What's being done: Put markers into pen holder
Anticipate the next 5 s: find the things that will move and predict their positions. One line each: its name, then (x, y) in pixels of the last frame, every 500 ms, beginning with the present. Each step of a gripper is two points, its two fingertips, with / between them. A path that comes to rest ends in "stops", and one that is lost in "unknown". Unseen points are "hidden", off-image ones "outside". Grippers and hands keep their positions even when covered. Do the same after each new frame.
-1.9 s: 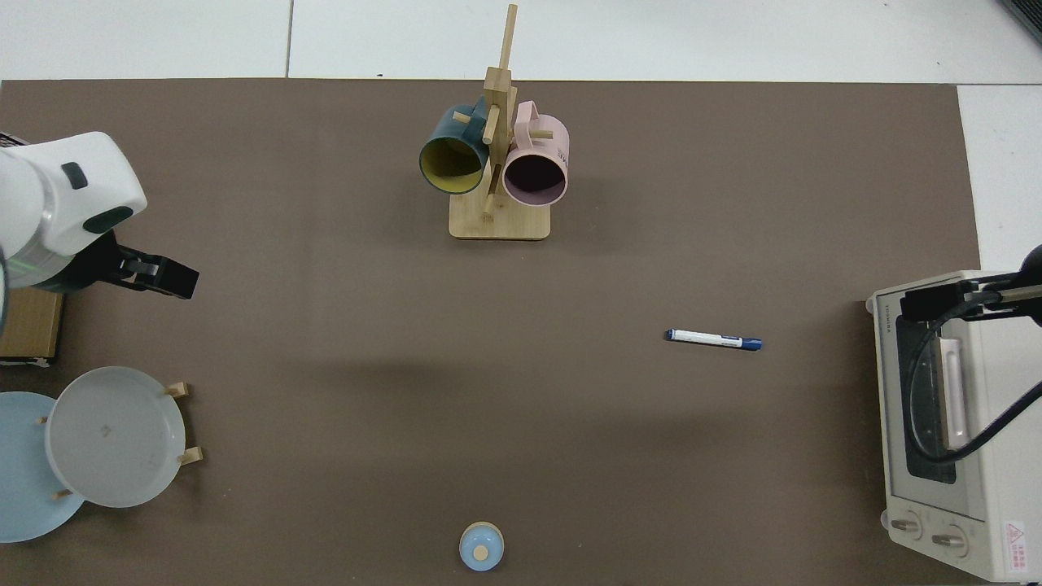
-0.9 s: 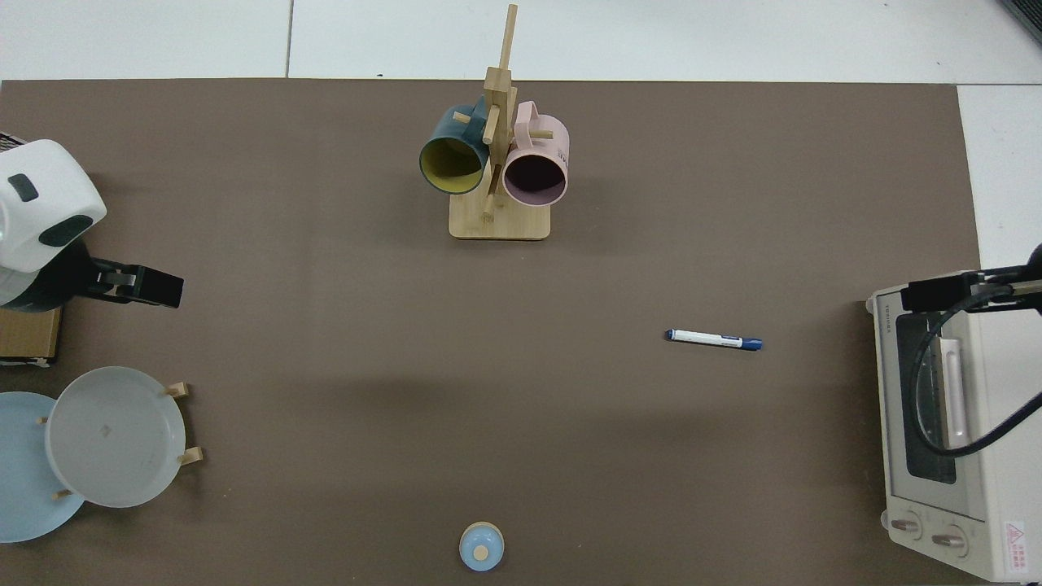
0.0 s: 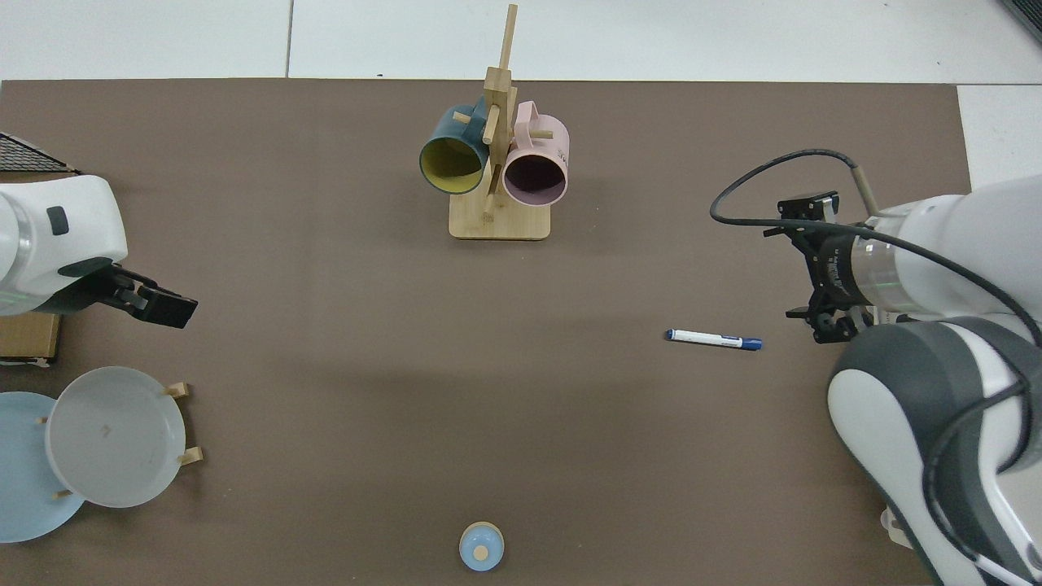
white marker with blue cap: (713, 340) (713, 340) (713, 340) (713, 340) (713, 340) (713, 342) (704, 335) (688, 321) (631, 321) (538, 335) (498, 338)
robot's left gripper: (188, 309)/(115, 276) (167, 329)/(124, 263) (147, 332)/(139, 252) (158, 337)/(162, 257) (160, 344)/(166, 265) (158, 348)/(164, 269) (182, 347)/(188, 268) (272, 356)/(272, 277) (344, 360)/(335, 277) (379, 376)/(369, 285) (440, 390)/(433, 306)
robot's right gripper: (794, 309)/(771, 236) (771, 350)/(761, 286) (755, 356)/(748, 298) (739, 372)/(733, 317) (743, 368)/(736, 319) (736, 351)/(733, 333) (726, 348)/(724, 337) (709, 323)/(705, 310) (656, 321)/(652, 307) (560, 341)/(559, 325) (525, 348)/(525, 332)

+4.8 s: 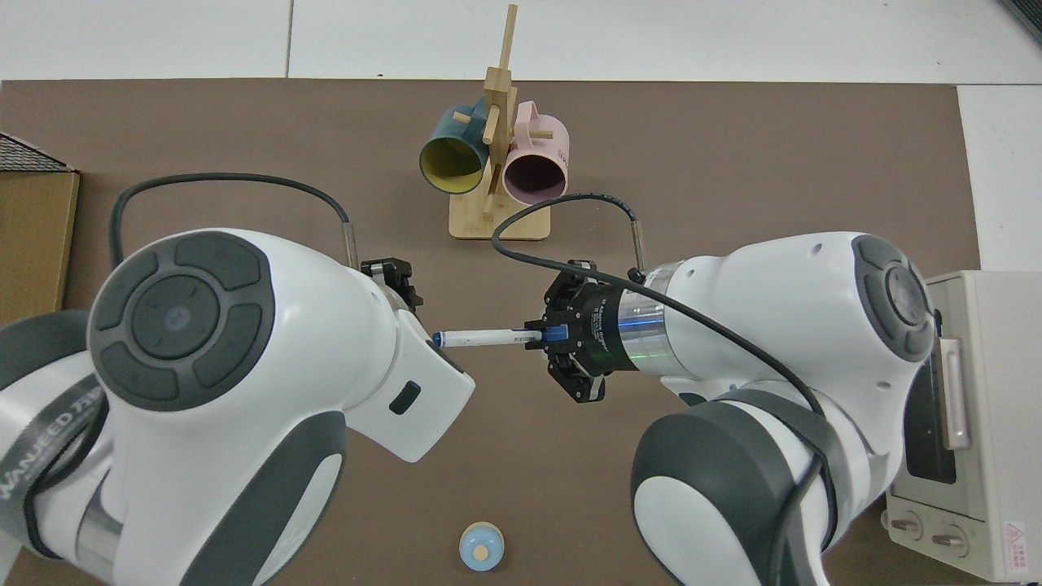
white marker with blue cap: (500, 337) (493, 339) (492, 340) (418, 340) (231, 337) (111, 330) hidden hidden hidden hidden hidden
robot's left gripper: (426, 392)/(418, 306) (451, 386)/(449, 316) (454, 350)/(454, 334) (415, 358)/(414, 343) (178, 347)/(176, 332) outside outside outside stops
robot's right gripper: (530, 345)/(529, 329) (526, 347)/(525, 332) (526, 349)/(525, 334) (580, 342)/(576, 293) (702, 308)/(656, 252) (806, 281)/(732, 268) (932, 295)/(845, 297) (943, 295)/(857, 295) (950, 308)/(863, 307) stops

